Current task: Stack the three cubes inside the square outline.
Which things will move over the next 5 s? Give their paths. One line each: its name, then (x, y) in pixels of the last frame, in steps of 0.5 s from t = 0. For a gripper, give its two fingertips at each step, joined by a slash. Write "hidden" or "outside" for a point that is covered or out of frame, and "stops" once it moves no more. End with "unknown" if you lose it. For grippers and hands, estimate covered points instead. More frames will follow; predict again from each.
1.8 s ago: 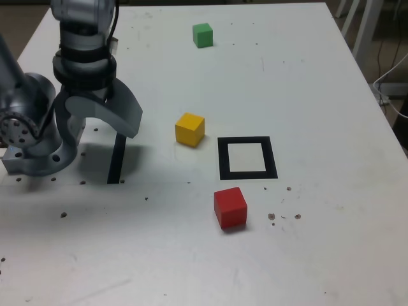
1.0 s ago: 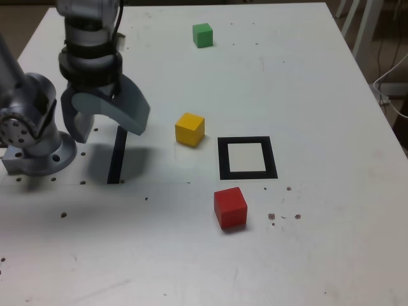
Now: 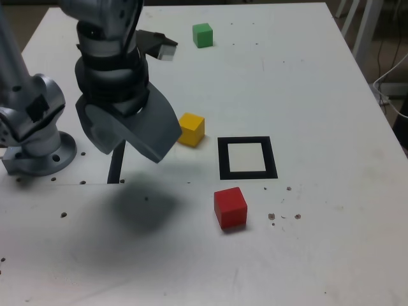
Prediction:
red cube: (230, 208) (230, 208) (230, 208) (230, 208) (230, 208) (230, 208) (230, 208) (229, 209) (229, 202) (232, 168) (238, 142)
gripper: (171, 169)/(119, 144) (183, 199)/(136, 161) (203, 222)/(162, 174) (219, 230)/(183, 176) (244, 218)/(208, 168) (259, 226)/(224, 179) (243, 229)/(218, 193) (231, 216)/(220, 200) (230, 215)/(218, 199) (244, 186)/(228, 174) (247, 145)/(229, 139)

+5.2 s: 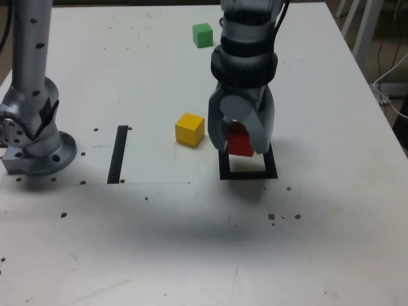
red cube: (240, 139) (243, 147) stops
yellow cube: (190, 129) (190, 129) (190, 129) (190, 129) (190, 129) (190, 129) (190, 129) (189, 129) (185, 127) (192, 115) (216, 107)
gripper: (252, 148)/(233, 144) (252, 156)/(233, 153) (262, 160)/(234, 156) (279, 164)/(226, 157) (269, 124)/(214, 124) (227, 112)/(173, 107) (213, 134)/(167, 117) (199, 141)/(173, 130) (190, 136)/(175, 130) (197, 124)/(181, 118) (228, 112)/(211, 106)

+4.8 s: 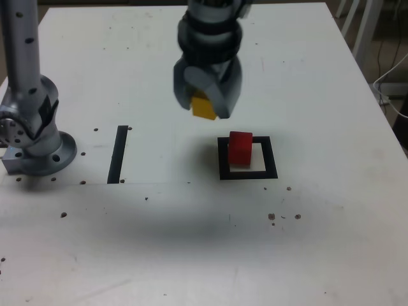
yellow cube: (207, 102) (231, 115) (239, 124) (240, 127) (241, 131) stops
gripper: (216, 111)/(199, 105) (241, 124)/(223, 118) (249, 132)/(230, 127) (249, 134)/(231, 130) (267, 144)/(229, 134) (277, 145)/(224, 132) (255, 105)/(203, 99) (219, 69)/(172, 66) (211, 54)/(167, 48) (219, 43)/(178, 37) (224, 41)/(186, 35)

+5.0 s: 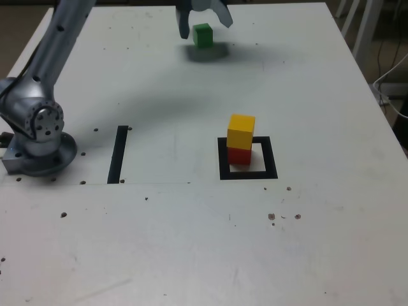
green cube: (203, 35) (203, 36) (203, 36) (202, 36) (207, 29) (214, 28) (223, 49) (228, 68) (228, 85) (232, 98) (236, 105)
gripper: (224, 41)/(186, 35) (221, 47)/(194, 44) (207, 45)/(195, 44) (207, 45)/(195, 44) (213, 40)/(200, 38) (220, 35)/(206, 32) (232, 56)/(216, 52) (237, 83)/(220, 79) (236, 100)/(217, 95) (239, 115)/(220, 109) (245, 121)/(226, 115)

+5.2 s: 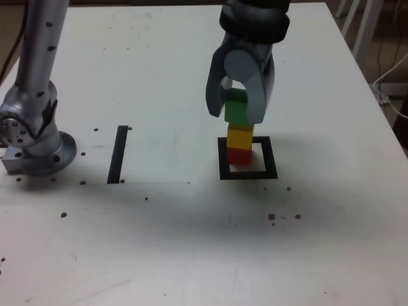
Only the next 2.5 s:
green cube: (238, 106) (245, 113) stops
gripper: (249, 123)/(227, 115) (274, 133)/(226, 116) (272, 128)/(220, 109) (229, 113)/(171, 93) (186, 129)/(131, 111) (156, 143)/(103, 128)

